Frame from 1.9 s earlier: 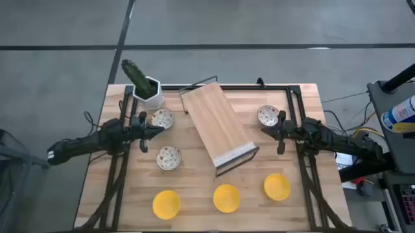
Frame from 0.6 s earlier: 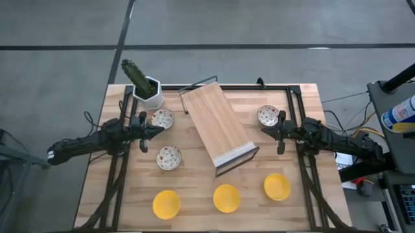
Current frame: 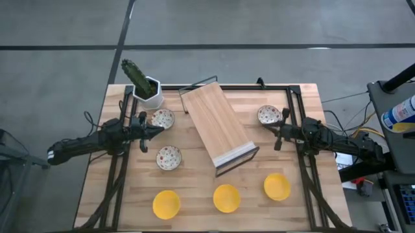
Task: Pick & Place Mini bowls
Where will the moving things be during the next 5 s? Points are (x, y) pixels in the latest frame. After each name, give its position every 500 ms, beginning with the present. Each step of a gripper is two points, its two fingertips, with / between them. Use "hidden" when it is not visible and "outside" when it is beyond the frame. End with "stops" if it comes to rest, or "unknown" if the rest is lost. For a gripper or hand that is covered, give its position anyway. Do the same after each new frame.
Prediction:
robot's right gripper: (261, 124)/(261, 124) (261, 128)/(261, 128) (262, 123)/(262, 123) (267, 124)/(267, 125) (264, 128)/(267, 125) (264, 126)/(267, 123) (264, 128)/(267, 124) (266, 131)/(268, 128) (265, 126)/(265, 126) (261, 114)/(261, 114) (248, 111)/(248, 111)

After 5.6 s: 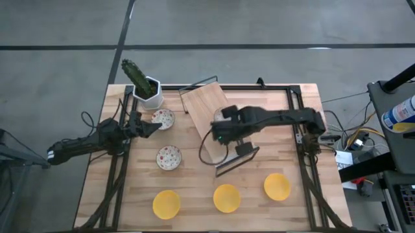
white floral mini bowl: (225, 118) (224, 130) (224, 137) (224, 139) stops
robot's left gripper: (163, 126)/(163, 126) (164, 126)/(164, 126) (164, 126)/(164, 126) (164, 126)/(164, 126) (164, 127)/(164, 127) (164, 127)/(164, 127) (163, 130)/(163, 129) (156, 136)/(158, 137) (161, 141)/(164, 143) (165, 145)/(168, 147) (166, 147)/(169, 149)
robot's right gripper: (232, 132)/(232, 132) (230, 143)/(230, 143) (232, 150)/(232, 150) (232, 150)/(232, 150) (233, 154)/(231, 149) (238, 149)/(236, 144) (236, 126)/(237, 120) (236, 116)/(238, 111) (233, 116)/(234, 112) stops

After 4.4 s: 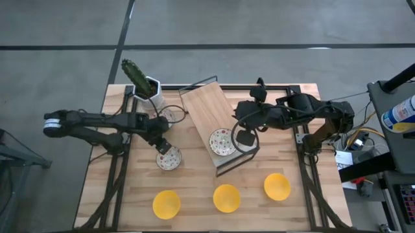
white floral mini bowl: (169, 158) (169, 158) (173, 153) (177, 149) (181, 144) (202, 139) (219, 136) (221, 137) (221, 138) stops
robot's left gripper: (165, 144)/(167, 147) (167, 146)/(169, 149) (168, 151)/(168, 151) (168, 154)/(168, 154) (179, 140)/(179, 140) (200, 129)/(200, 129) (217, 127)/(217, 127) (217, 128)/(217, 128) (218, 128)/(219, 128) (218, 130)/(218, 130) (218, 131)/(218, 132)
robot's right gripper: (233, 116)/(234, 112) (233, 115)/(234, 112) (233, 115)/(234, 112) (232, 115)/(234, 112) (233, 115)/(234, 112) (245, 102)/(247, 99) stops

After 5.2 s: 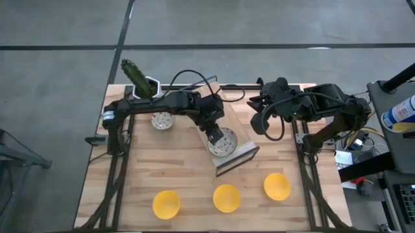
robot's left gripper: (218, 133)/(218, 133) (218, 132)/(219, 133) (219, 128)/(220, 131) (210, 126)/(212, 129) (191, 114)/(193, 116) (165, 121)/(167, 123) (159, 131)/(160, 134) (165, 130)/(165, 133) stops

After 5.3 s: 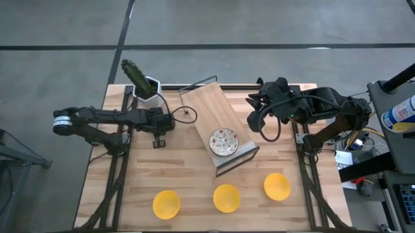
white floral mini bowl: hidden hidden (183, 111) (206, 115) (221, 124) (224, 135) (223, 139) stops
robot's left gripper: (164, 129)/(164, 129) (166, 125)/(166, 125) (183, 122)/(183, 122) (205, 125)/(205, 125) (216, 142)/(216, 142) (216, 147)/(216, 147) (215, 150)/(215, 150) (217, 151)/(215, 152) (219, 148)/(216, 152) stops
robot's right gripper: (246, 99)/(248, 97) (249, 98)/(251, 95) (261, 92)/(263, 90) (266, 91)/(267, 88) (260, 98)/(262, 96) stops

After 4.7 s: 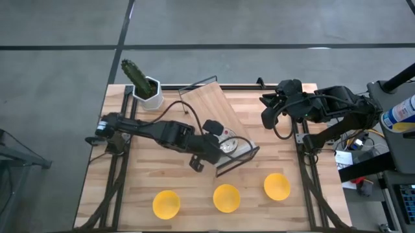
yellow mini bowl: (277, 186) (277, 186) (277, 186) (277, 186) (277, 186) (277, 186) (277, 187) (273, 179) (268, 162) (262, 145) (250, 109)
robot's left gripper: (220, 145)/(218, 150) (221, 139)/(219, 144) (210, 133)/(209, 138) (197, 120)/(197, 126) stops
robot's right gripper: (260, 99)/(262, 97) (259, 101)/(261, 99) (255, 143)/(256, 141) (267, 174)/(269, 172) (281, 178)/(283, 176) (282, 180)/(286, 175) (280, 181)/(284, 177) (284, 184)/(284, 184) (281, 181)/(281, 181) (276, 146)/(276, 146) (258, 105)/(258, 105)

